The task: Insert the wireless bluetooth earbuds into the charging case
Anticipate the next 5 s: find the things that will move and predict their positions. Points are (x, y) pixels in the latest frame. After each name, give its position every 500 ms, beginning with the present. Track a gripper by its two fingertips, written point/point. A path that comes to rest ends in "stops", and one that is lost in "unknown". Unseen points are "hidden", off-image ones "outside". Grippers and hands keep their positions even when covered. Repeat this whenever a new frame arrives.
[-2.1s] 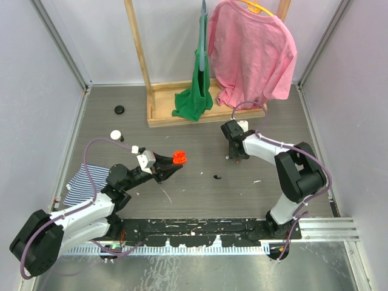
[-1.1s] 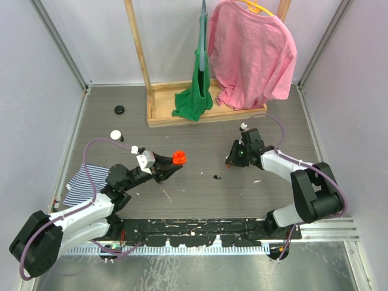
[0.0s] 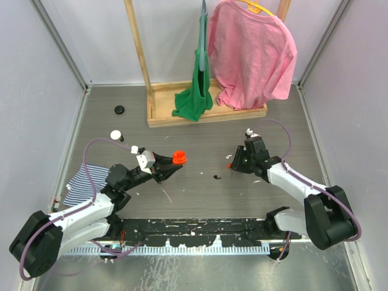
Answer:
robot's right gripper: (231, 167)/(237, 168) (224, 163)/(229, 163) (225, 166)/(231, 166) (221, 165)/(225, 165) (217, 164)/(219, 164) (228, 165)/(230, 167) (234, 165)/(237, 168) (227, 158)/(236, 160) (223, 162)/(234, 162) (226, 166)/(235, 165) (228, 166)/(232, 166)

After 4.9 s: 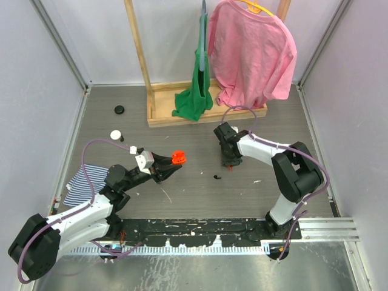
robot's right gripper: (228, 166)/(232, 166) (228, 165)/(231, 165) (217, 157)/(220, 156) (200, 146)/(204, 145) (187, 150)/(191, 148) (177, 150)/(181, 147) (172, 152)/(176, 150) (173, 154)/(176, 152) (173, 155)/(176, 152) (172, 157)/(178, 153) (171, 160)/(181, 153)

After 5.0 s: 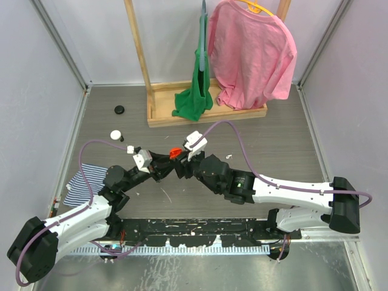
orange charging case: (176, 154) (177, 156) (178, 158) (179, 161) (179, 161) (178, 161) (181, 159) (185, 158) (189, 154) (193, 147) (198, 144)
robot's left gripper: (177, 156)/(179, 161) (179, 160)/(181, 165) (180, 162)/(182, 167) (180, 162)/(182, 167) (180, 161)/(182, 166) (179, 160)/(182, 165) (181, 160)/(183, 165) (186, 164)/(187, 169) (188, 155)/(191, 158) (192, 152)/(195, 153) (198, 147)/(201, 147)
robot's right gripper: (171, 160)/(181, 153) (175, 150)/(186, 141) (175, 154)/(184, 145) (174, 163)/(178, 153) (175, 164)/(178, 154) (177, 161)/(181, 150) (190, 169)/(194, 153) (193, 175)/(194, 158) (199, 170)/(205, 154) (211, 163)/(225, 149) (225, 154)/(245, 147)

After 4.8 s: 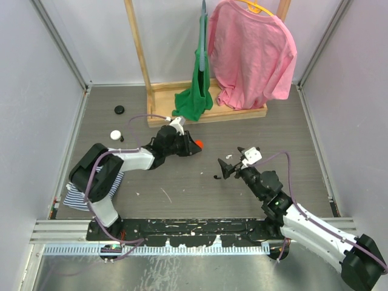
robot's left gripper: (196, 149)/(200, 149) (199, 146)/(202, 145) (195, 146)/(204, 143) (185, 149)/(199, 146) (156, 143)/(175, 141) (116, 144)/(135, 134) (98, 139)/(115, 126) (103, 140)/(119, 130) (108, 141)/(123, 133) (109, 140)/(121, 135) (111, 139)/(122, 135)
robot's right gripper: (219, 159)/(237, 148) (231, 151)/(252, 145) (235, 149)/(256, 145) (235, 149)/(257, 145) (235, 150)/(256, 146) (234, 150)/(256, 146) (233, 150)/(255, 146) (232, 152)/(253, 147) (230, 153)/(251, 148) stops

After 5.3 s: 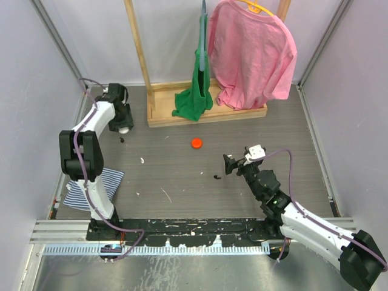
white charging case: (124, 129) (146, 139) hidden hidden hidden (202, 156) (202, 156) hidden hidden (198, 158) (198, 159)
robot's left gripper: (118, 131)/(130, 129) (142, 138)/(154, 141) (166, 152)/(175, 161) (179, 152)/(185, 164) (176, 153)/(186, 166) (163, 152)/(179, 159) (159, 156)/(175, 161) stops
robot's right gripper: (225, 155)/(245, 148) (218, 158)/(236, 148) (213, 164)/(230, 153) (213, 162)/(229, 153) (211, 162)/(226, 153) (206, 157)/(220, 149) (200, 157)/(214, 149) (198, 159)/(210, 152) (197, 160)/(207, 154) (196, 165)/(205, 157) (192, 155)/(203, 146)

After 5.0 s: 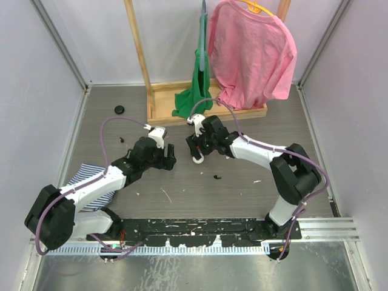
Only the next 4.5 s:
white charging case: (198, 159) (199, 159) (199, 159) hidden hidden hidden hidden hidden (179, 163) (176, 163)
robot's left gripper: (159, 156)/(175, 160) (158, 155)/(174, 159) (158, 155)/(174, 159) (157, 156)/(173, 159) (159, 154)/(174, 156) (169, 158)/(179, 159) (176, 165)/(183, 164) (179, 165)/(183, 165) (177, 164)/(180, 163) (172, 164)/(175, 163)
robot's right gripper: (192, 155)/(203, 146) (191, 161)/(201, 152) (194, 161)/(202, 154) (193, 162)/(202, 155) (189, 163)/(195, 153) (182, 171)/(184, 158) (179, 171)/(180, 158) (178, 171)/(179, 158) (180, 174)/(182, 156) (185, 174)/(189, 155)

